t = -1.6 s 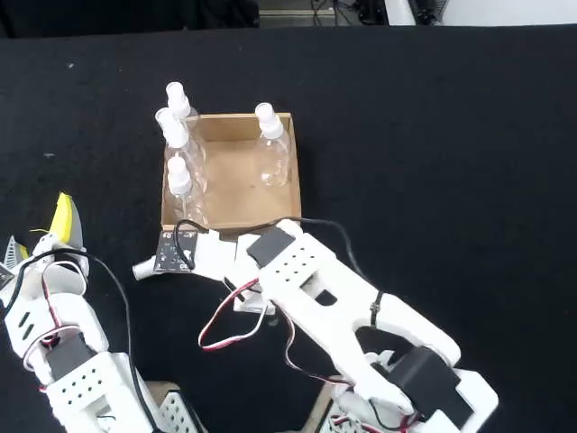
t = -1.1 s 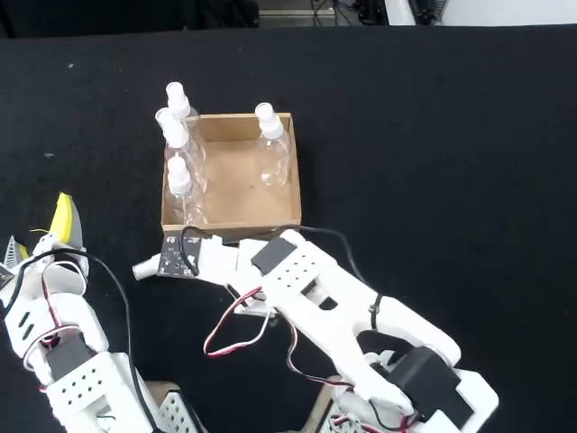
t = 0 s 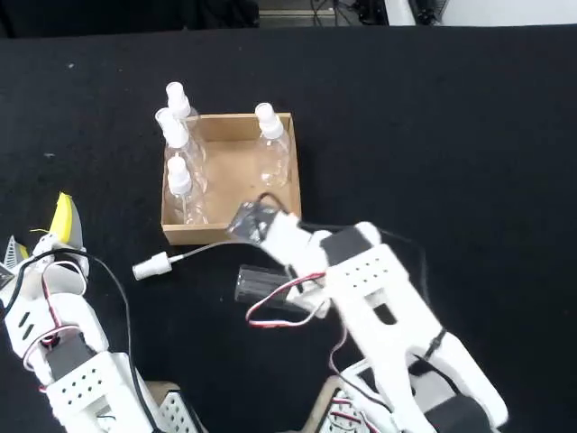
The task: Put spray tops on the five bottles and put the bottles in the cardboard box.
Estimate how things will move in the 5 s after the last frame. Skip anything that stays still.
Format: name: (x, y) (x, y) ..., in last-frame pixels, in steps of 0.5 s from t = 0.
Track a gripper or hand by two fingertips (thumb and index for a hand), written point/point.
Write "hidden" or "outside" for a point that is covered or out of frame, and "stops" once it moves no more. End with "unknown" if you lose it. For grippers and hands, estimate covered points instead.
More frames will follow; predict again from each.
clear plastic bottle: (278, 291) (279, 299) (278, 310) (331, 283) (420, 234) (468, 231) (466, 236) (463, 242) (465, 239) (467, 235) (470, 230)
right gripper: (279, 308)/(290, 274) (270, 316)/(283, 281) (262, 326)/(276, 291) (319, 296)/(337, 266) (407, 243)/(433, 225) (456, 221)/(487, 239) (459, 218)/(490, 236) (462, 215)/(492, 233) (463, 223)/(492, 231) (464, 234)/(492, 228) (465, 245)/(492, 226)

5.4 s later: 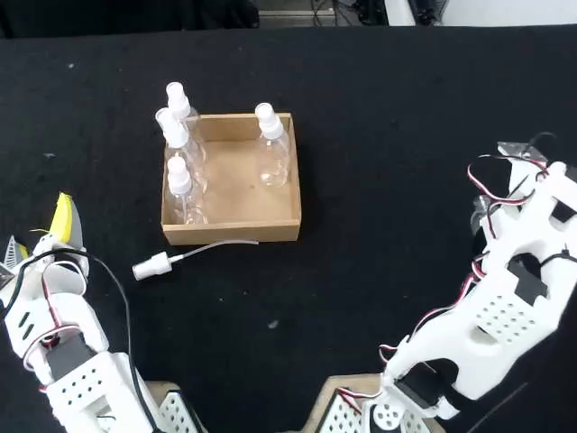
clear plastic bottle: (489, 227) hidden hidden (463, 171) (406, 166) (351, 186) (348, 190) (347, 191) (347, 189) (340, 193) (329, 200)
white spray top with tube: (180, 258) (180, 258) (180, 258) (180, 258) (180, 258) (180, 258) (180, 258) (172, 259) (132, 272) (108, 283) (103, 289)
left gripper: (63, 193)/(13, 236) (63, 193)/(13, 236) (63, 193)/(13, 237) (72, 198)/(22, 238) (113, 215)/(64, 240) (147, 231)/(100, 232) (172, 257)/(129, 240) (170, 266)/(148, 248) (126, 276)/(115, 260) (100, 277)/(81, 275) (98, 268)/(65, 292)
right gripper: (474, 242)/(505, 227) (473, 223)/(506, 217) (469, 198)/(504, 199) (445, 158)/(482, 161) (384, 152)/(428, 151) (326, 177)/(370, 172) (323, 180)/(367, 176) (322, 180)/(367, 177) (322, 180)/(367, 176) (315, 184)/(360, 179) (304, 191)/(348, 184)

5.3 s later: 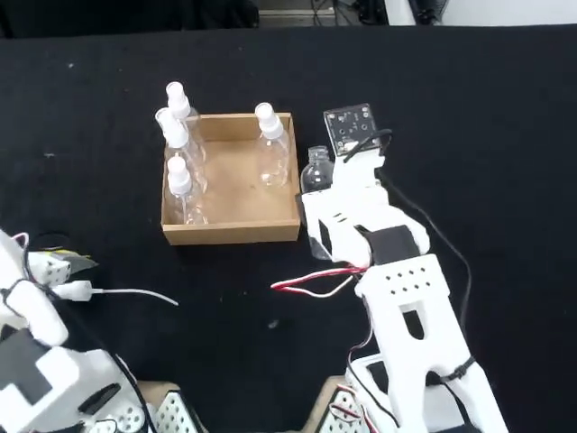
clear plastic bottle: (322, 204) (322, 204) (323, 207) (300, 211) (278, 217) stops
white spray top with tube: (101, 292) (93, 309) (47, 269) (78, 153) (166, 65) (292, 65) (293, 69) (282, 83) (273, 92) (267, 93) (263, 94)
left gripper: (97, 263)/(56, 302) (76, 287)/(66, 307) (32, 211)/(18, 220) (79, 102)/(56, 103) (195, 21)/(155, 20) (333, 34)/(287, 16) (333, 41)/(287, 23) (320, 54)/(273, 41) (309, 63)/(262, 52) (299, 65)/(256, 55) (293, 66)/(252, 57)
right gripper: (297, 196)/(341, 187) (297, 196)/(341, 187) (296, 196)/(343, 186) (271, 203)/(320, 186) (246, 211)/(294, 189) stops

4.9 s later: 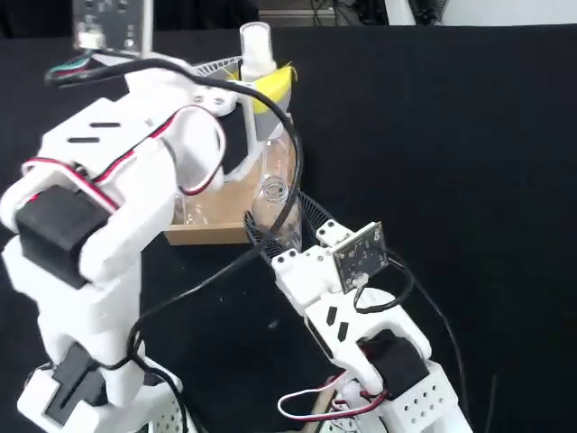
clear plastic bottle: (278, 218) (278, 218) (278, 218) (278, 218) (277, 220) (278, 219) (338, 197) (414, 168) (465, 153) (479, 157) (488, 160)
white spray top with tube: (261, 94) (269, 93) (276, 93) (279, 123) (268, 147) (269, 181) (338, 159) (423, 123) (480, 105) (495, 114) (504, 119)
left gripper: (291, 66)/(251, 57) (300, 66)/(258, 56) (309, 66)/(266, 55) (309, 102)/(270, 89) (290, 131)/(257, 119) (310, 148)/(224, 127) (253, 170)/(171, 159) (173, 193)/(114, 198) (136, 209)/(91, 223) (164, 214)/(119, 227) (165, 213)/(119, 227)
right gripper: (247, 212)/(295, 189) (247, 212)/(295, 189) (247, 212)/(295, 189) (247, 212)/(295, 189) (246, 213)/(293, 189) (247, 212)/(294, 189) (308, 183)/(357, 171) (384, 146)/(435, 149) (436, 126)/(487, 138) (454, 132)/(499, 144) (465, 134)/(509, 149)

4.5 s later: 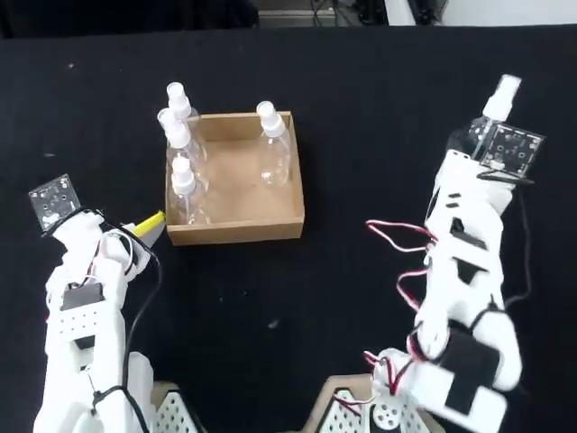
clear plastic bottle: (479, 157) (488, 160) (495, 165) (494, 169) (494, 169) (495, 156) (496, 143) (494, 142) (492, 143) (490, 146) hidden
white spray top with tube: (495, 114) (504, 119) (512, 125) (512, 132) (510, 133) (506, 118) (502, 103) (502, 98) stops
right gripper: (454, 132)/(499, 144) (465, 134)/(509, 149) (474, 138)/(516, 154) (475, 143)/(516, 158) (475, 145)/(517, 160) (473, 143)/(520, 158) (471, 142)/(522, 156) (477, 137)/(526, 151) (486, 132)/(529, 145) (480, 133)/(521, 145) (475, 136)/(515, 148)

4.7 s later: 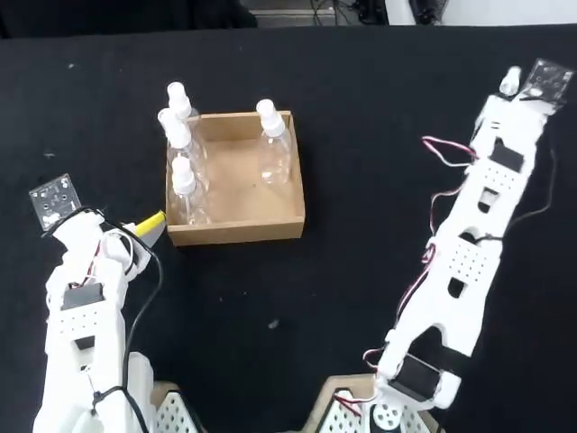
clear plastic bottle: (490, 147) hidden hidden hidden (495, 172) (499, 174) (495, 183) (491, 190) (492, 204) stops
right gripper: (476, 133)/(517, 145) (474, 138)/(514, 149) (472, 143)/(512, 153) (473, 145)/(512, 156) (476, 147)/(514, 157) (482, 149)/(519, 160) (475, 151)/(513, 161) (470, 153)/(508, 163) (465, 157)/(502, 164) (469, 151)/(500, 157) (480, 132)/(509, 149)
human hand: outside outside (573, 377)/(563, 386) outside outside outside (563, 373)/(563, 390) (572, 343)/(540, 386) (551, 367)/(535, 392) (565, 407)/(568, 423) outside

